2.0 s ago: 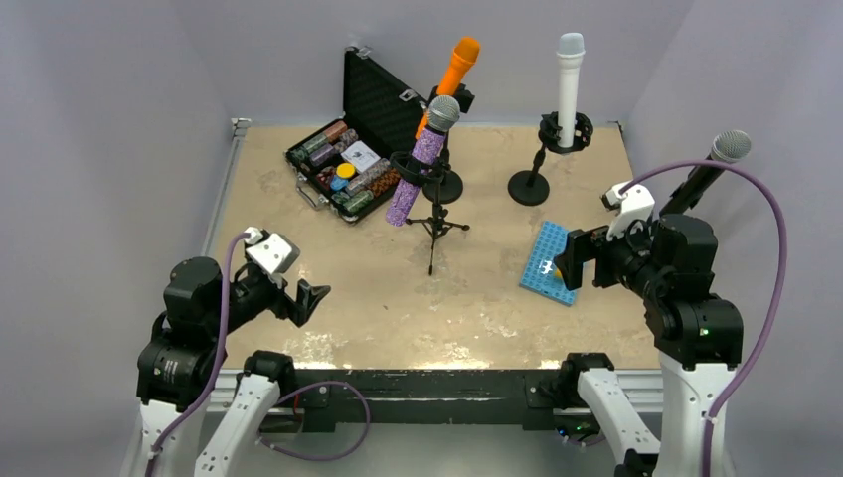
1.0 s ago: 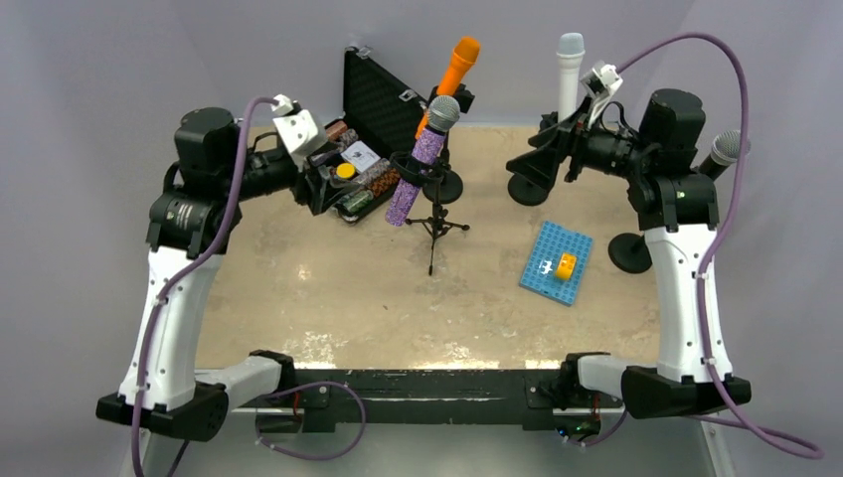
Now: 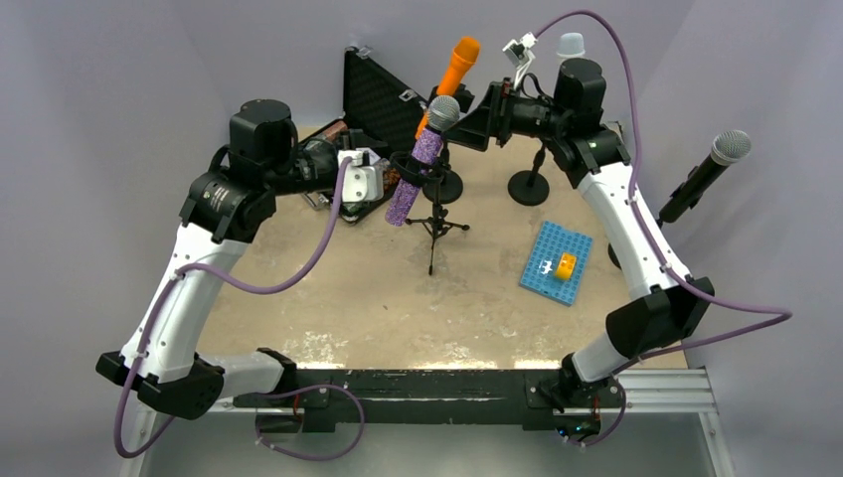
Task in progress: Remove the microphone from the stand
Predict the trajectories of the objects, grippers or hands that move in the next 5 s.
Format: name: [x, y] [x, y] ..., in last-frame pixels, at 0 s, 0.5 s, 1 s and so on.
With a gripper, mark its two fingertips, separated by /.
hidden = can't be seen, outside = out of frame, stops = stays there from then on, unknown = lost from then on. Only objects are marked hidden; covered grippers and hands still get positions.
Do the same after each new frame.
purple glitter microphone: [423, 158] [423, 158] [423, 158] [423, 158] [423, 156] [423, 146] [429, 129] [444, 96] [447, 94] [463, 72] [477, 74]
black tripod microphone stand: [429, 203] [429, 203] [429, 203] [429, 203] [429, 203] [431, 198] [432, 199] [440, 198] [435, 211] [438, 214] [439, 221]
robot's left gripper: [388, 145]/[390, 177] [398, 148]/[400, 176] [405, 153]/[405, 174] [405, 161]/[405, 171] [406, 162]/[405, 171] [406, 166]/[405, 173] [405, 171]/[404, 178] [408, 170]/[407, 177] [407, 178]/[406, 184] [421, 176]/[420, 182] [423, 141]/[424, 191]
robot's right gripper: [440, 135]/[454, 126] [427, 130]/[438, 121] [424, 130]/[432, 121] [422, 128]/[427, 123] [422, 127]/[426, 122] [418, 113]/[423, 106] [426, 96]/[430, 89] [439, 67]/[444, 58] [442, 57]/[448, 52] [459, 28]/[467, 21] [494, 28]/[503, 12]

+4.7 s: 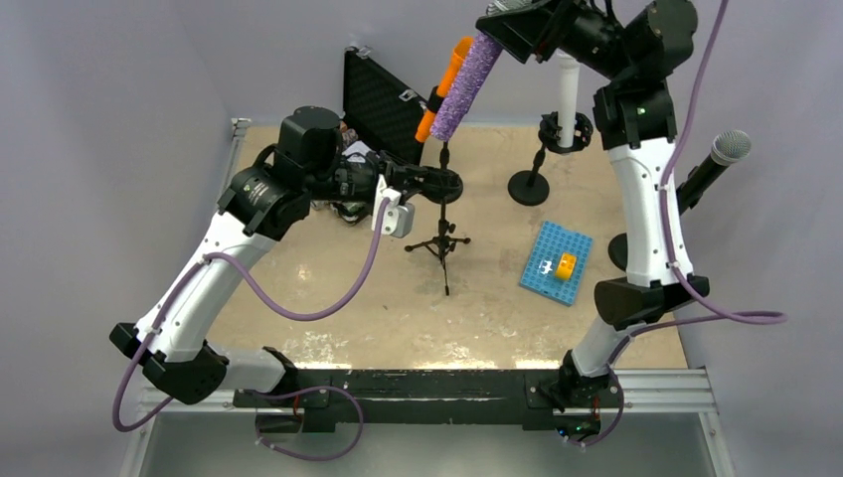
purple glitter microphone: [473, 65] [481, 80] [475, 98] [459, 107] [369, 81] [281, 147] [252, 252] [248, 283] [243, 294] stops
black tripod microphone stand: [439, 215] [439, 225] [439, 232] stops
robot's left gripper: [427, 171]/[424, 186] [417, 105]/[430, 161] [445, 104]/[460, 153] [463, 123]/[468, 142] [409, 86]/[421, 106] [261, 151]/[281, 160] [241, 261]/[258, 264] [229, 299]/[246, 302] [220, 309]/[237, 313] [219, 309]/[239, 315] [223, 309]/[252, 318]
robot's right gripper: [479, 19]/[488, 7] [493, 40]/[500, 19] [472, 77]/[472, 48] [453, 94]/[449, 63] [460, 114]/[458, 65] [486, 152]/[495, 110] [481, 157]/[494, 121] [477, 152]/[489, 122] [476, 154]/[488, 124] [478, 164]/[488, 131] [479, 171]/[490, 137]

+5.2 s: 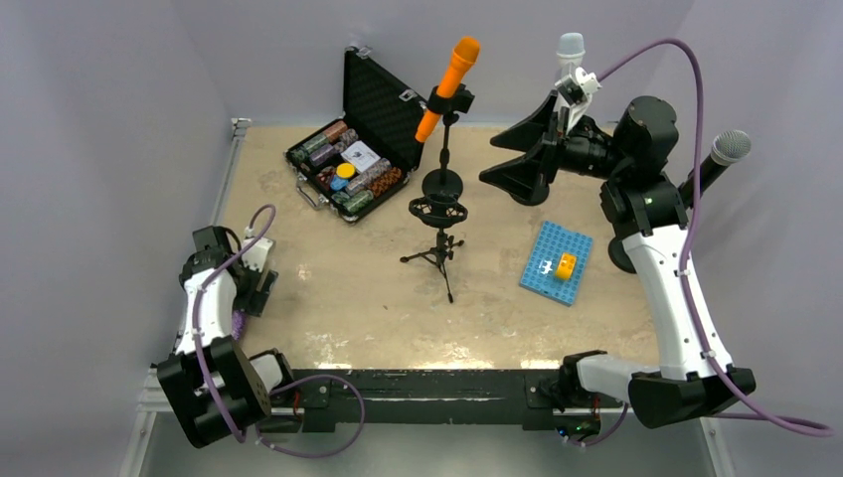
purple glitter microphone: [245, 300] [257, 301] stops
robot's left gripper: [226, 301]/[258, 312] [227, 294]/[259, 306] [236, 298]/[265, 309] [240, 228]/[271, 245] [338, 148]/[350, 192] [397, 186]/[391, 226] [416, 199]/[408, 232] [415, 198]/[409, 226] [417, 205]/[414, 220] [416, 209]/[414, 214] [421, 206]/[420, 213]
robot's right gripper: [480, 173]/[491, 140] [480, 178]/[490, 147] [480, 180]/[491, 149] [489, 185]/[503, 157] [495, 239]/[511, 215] [463, 249]/[472, 236] [450, 239]/[458, 235] [451, 240]/[457, 235] [455, 247]/[461, 238] stops

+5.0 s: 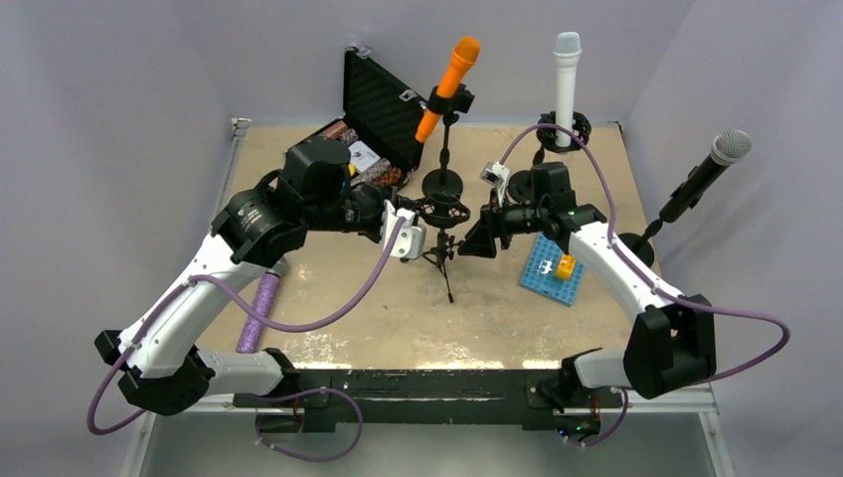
black tripod microphone stand: [441, 235] [404, 251] [385, 248] [380, 247] [378, 250] [376, 251] [374, 250] [372, 249] [371, 259] [366, 258] [365, 257]
robot's left gripper: [421, 206]/[420, 212] [382, 214]/[382, 215] [352, 219]/[353, 221] [352, 223]/[352, 224] [348, 227]/[348, 228] [345, 230]/[345, 231] [344, 229]/[344, 230] [338, 226]/[338, 228] [330, 230]/[331, 231] [325, 233]/[325, 234] [325, 240]/[325, 242]
robot's right gripper: [458, 251]/[465, 238] [444, 240]/[453, 234] [416, 246]/[424, 244] [395, 256]/[403, 262] [390, 251]/[394, 256] [386, 254]/[389, 258] [384, 256]/[386, 259] [383, 256]/[384, 254] [388, 273]/[388, 264] [390, 286]/[385, 258] [410, 272]/[414, 239]

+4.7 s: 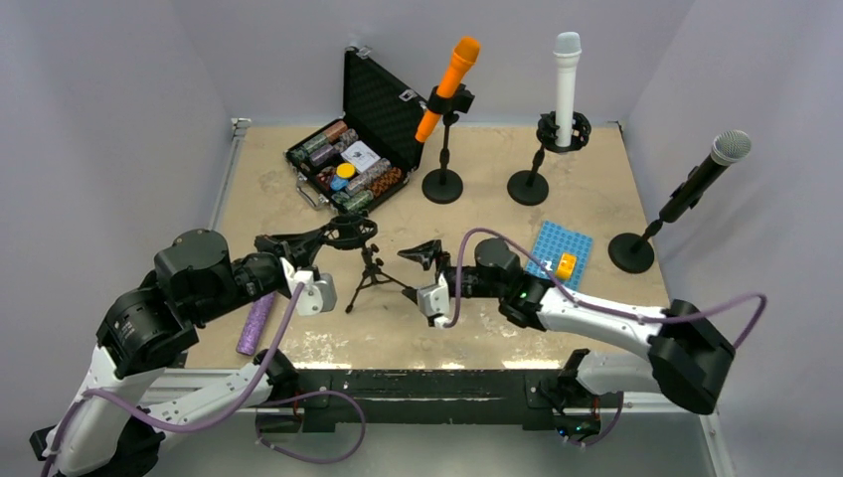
robot's left gripper: [324, 234]/[324, 235] [329, 243]/[329, 244] [335, 240]/[335, 241] [334, 243]/[334, 244] [335, 243]/[335, 244] [334, 240]/[334, 241] [323, 228]/[323, 229] [308, 211]/[308, 211] [304, 214]/[304, 214] [274, 222]/[288, 265] [332, 251]/[330, 286]
robot's right gripper: [402, 290]/[398, 254] [400, 284]/[404, 264] [388, 267]/[390, 268] [385, 251]/[391, 256] [385, 248]/[389, 252] [386, 250]/[387, 251] [389, 249]/[390, 247] [390, 269]/[390, 262] [393, 262]/[393, 254] stops

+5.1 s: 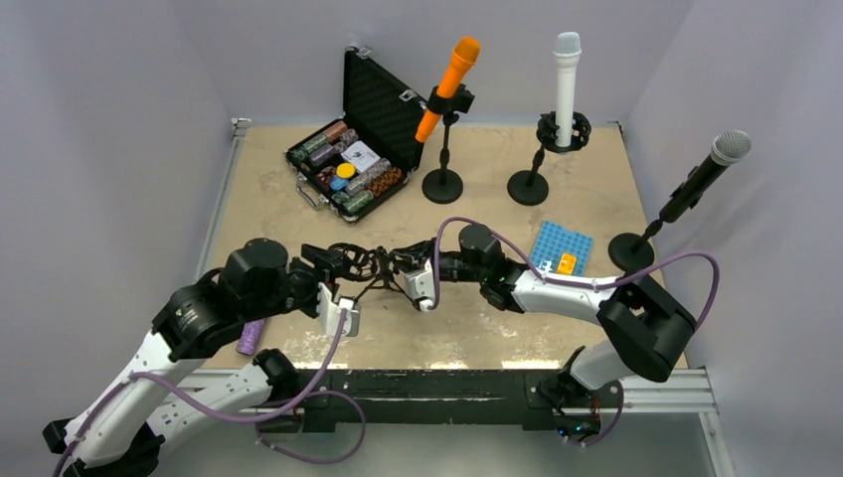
black tripod microphone stand: [365, 269] [379, 268] [381, 268] [381, 268] [381, 268] [377, 267] [371, 266] [368, 274] [372, 280] stops
robot's left gripper: [343, 254]/[340, 283] [357, 266]/[356, 267] [358, 266]/[358, 268] [358, 266]/[357, 268] [357, 266]/[357, 268] [356, 265]/[356, 267] [351, 262]/[350, 264] [346, 267]/[345, 272] [349, 258]/[353, 299] [364, 263]/[364, 305] [377, 265]/[375, 288]
robot's right gripper: [393, 260]/[392, 253] [398, 254]/[397, 246] [413, 285]/[408, 266] [405, 264]/[402, 242] [404, 262]/[401, 243] [417, 277]/[413, 263] [425, 270]/[424, 246] [420, 276]/[423, 246] [414, 270]/[414, 240] [419, 270]/[417, 240] [431, 272]/[431, 240]

